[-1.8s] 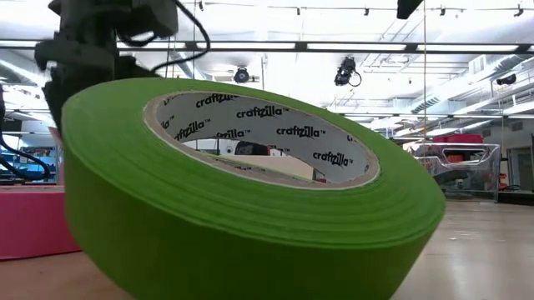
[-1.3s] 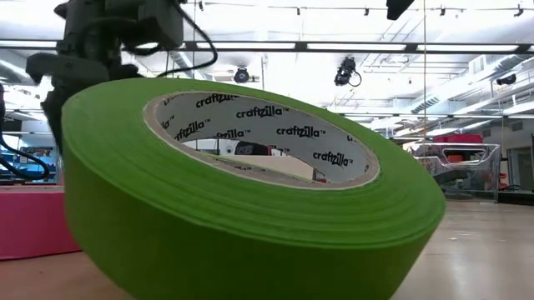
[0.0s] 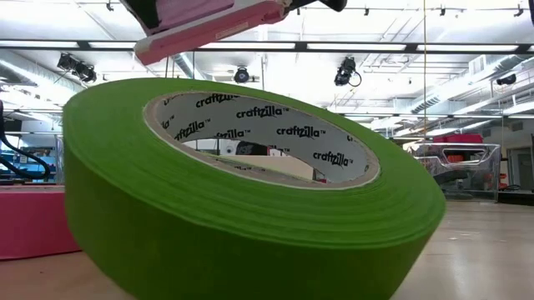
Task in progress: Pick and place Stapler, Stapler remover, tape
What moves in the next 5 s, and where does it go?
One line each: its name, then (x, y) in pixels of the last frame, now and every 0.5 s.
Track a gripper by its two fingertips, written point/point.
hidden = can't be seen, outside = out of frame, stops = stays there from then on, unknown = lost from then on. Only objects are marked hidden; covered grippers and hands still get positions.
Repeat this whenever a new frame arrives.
pink and white stapler: (209, 17) (204, 13) (208, 16) (212, 20) (216, 25) (211, 27) (215, 27) (247, 39) (337, 59) (395, 62) (431, 101)
robot's left gripper: (166, 40)/(159, 28) (161, 40)/(154, 27) (169, 38)/(162, 26) (164, 41)/(157, 28) (168, 38)/(162, 26) (163, 39)/(155, 26) (168, 37)/(161, 24) (179, 45)/(167, 21) (171, 51)/(160, 33) (170, 50)/(162, 35) (170, 47)/(161, 33)
robot's right gripper: outside/(285, 7) outside outside outside/(266, 12) outside/(255, 21) (247, 5)/(248, 28) (251, 13)/(250, 30) (270, 23)/(270, 38) (353, 47)/(357, 54) (403, 40)/(413, 43) (435, 90)/(448, 89)

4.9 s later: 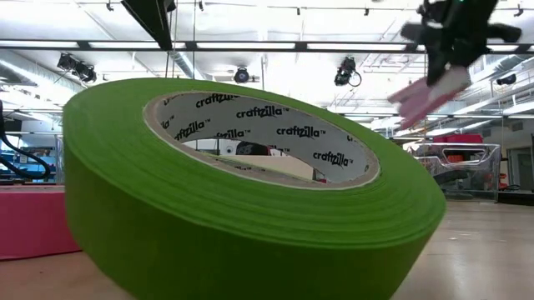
pink and white stapler: (431, 96) (432, 120) (426, 139) (415, 153) (424, 180) stops
robot's left gripper: (168, 47)/(159, 32) (179, 42)/(172, 27) (182, 40)/(175, 24) (184, 38)/(177, 21) (184, 38)/(177, 21) (184, 38)/(176, 21) (175, 42)/(166, 26) (177, 42)/(170, 27) stops
robot's right gripper: (429, 82)/(442, 82) (434, 104)/(448, 105) (419, 131)/(432, 132) (412, 146)/(425, 146) (408, 153)/(435, 155) (386, 126)/(401, 129) (367, 100)/(375, 109) (351, 112)/(355, 127) (321, 154)/(325, 168) (300, 179)/(306, 188) (294, 175)/(301, 183)

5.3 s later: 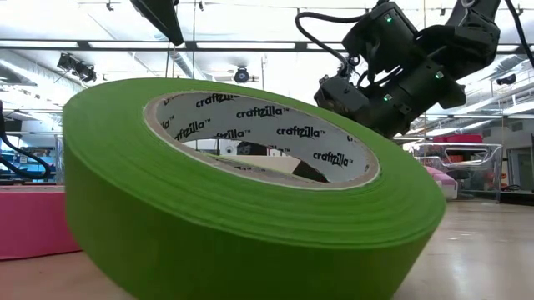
robot's left gripper: (180, 41)/(174, 27) (180, 41)/(174, 27) (181, 41)/(176, 27) (182, 42)/(176, 28) (181, 44)/(175, 30) (181, 44)/(175, 31) (183, 44)/(177, 31) (187, 42)/(181, 30) (187, 42)/(181, 30) (183, 40)/(176, 25) (191, 26)/outside
robot's right gripper: (294, 176)/(301, 184) (292, 172)/(298, 181) (290, 176)/(296, 185) (281, 197)/(282, 198) (272, 180)/(274, 182) (253, 121)/(255, 122) (267, 118)/(269, 119) (274, 121)/(277, 122) (272, 120)/(282, 124) (259, 91)/(264, 100) (323, 14)/(321, 27)

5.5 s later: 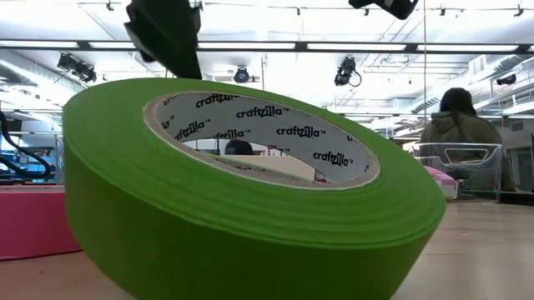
green tape roll: (250, 192) (251, 193) (251, 194) (251, 195) (251, 197) (250, 198) (231, 205) (210, 212) (216, 188) (234, 153) (231, 177)
robot's left gripper: (195, 84)/(189, 49) (204, 106)/(202, 65) (197, 134)/(196, 116) (199, 138)/(199, 125) (197, 140)/(197, 128) (198, 140)/(198, 128) (198, 139)/(198, 128) (197, 139)/(197, 128) (197, 139)/(197, 128) (195, 140)/(194, 129) (193, 140)/(192, 130)
robot's right gripper: outside/(352, 4) outside/(348, 7) (366, 23)/(363, 33) (357, 80)/(353, 91) (332, 84)/(321, 125) (309, 45)/(303, 85) (323, 105)/(316, 133) (307, 100)/(304, 133) (278, 135)/(275, 171) (302, 137)/(302, 137) outside

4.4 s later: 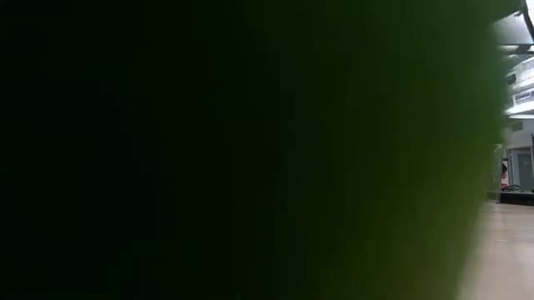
green tape roll: (234, 150) (234, 173) (197, 208) (192, 212) (192, 212) (225, 171) (246, 152) (252, 155) (258, 158) (288, 88) (322, 11)
robot's left gripper: (195, 140)/(195, 129) (194, 140)/(193, 129) (191, 141)/(189, 132) (178, 146)/(173, 140) (172, 147)/(167, 146) (169, 148)/(164, 146) (170, 148)/(166, 146) (168, 148)/(163, 146) (169, 147)/(164, 146) (174, 146)/(170, 145) (230, 73)/(234, 70)
robot's right gripper: (290, 141)/(289, 143) outside outside (288, 19)/(288, 19) (273, 38)/(272, 54) (244, 52)/(252, 81) (223, 132)/(240, 139) (220, 116)/(238, 127) (235, 144)/(241, 145) (285, 78)/(286, 79) outside

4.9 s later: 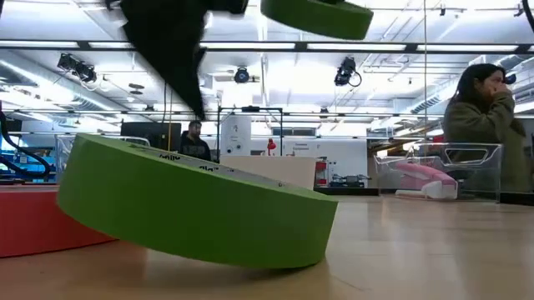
green tape roll: (317, 15) (334, 0) (319, 0) (312, 0) (312, 0) hidden hidden (184, 48) (147, 77) (130, 116) (117, 147)
robot's left gripper: (206, 118)/(205, 118) outside outside outside outside outside outside (161, 43)/(167, 44) (140, 74)/(145, 78) (126, 113)/(129, 119) (123, 130)/(127, 137)
robot's right gripper: (320, 13)/(323, 13) outside outside outside outside outside outside outside (323, 22)/(326, 23) (327, 34)/(329, 34) (326, 33)/(328, 33)

